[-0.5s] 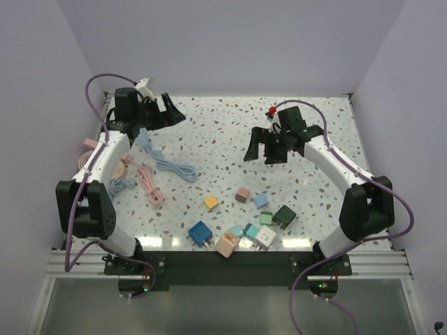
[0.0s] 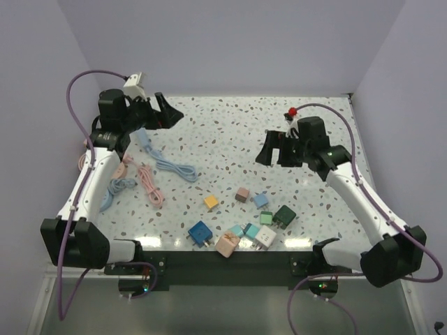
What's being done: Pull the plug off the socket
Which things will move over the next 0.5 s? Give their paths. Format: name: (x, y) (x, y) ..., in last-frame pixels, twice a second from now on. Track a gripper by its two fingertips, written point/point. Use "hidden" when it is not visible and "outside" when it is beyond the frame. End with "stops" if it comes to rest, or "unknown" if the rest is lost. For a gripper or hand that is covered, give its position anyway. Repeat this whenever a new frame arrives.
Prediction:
robot's left gripper: (163, 114)/(182, 114) (172, 101)/(188, 107)
robot's right gripper: (257, 159)/(278, 160) (274, 156)/(299, 157)

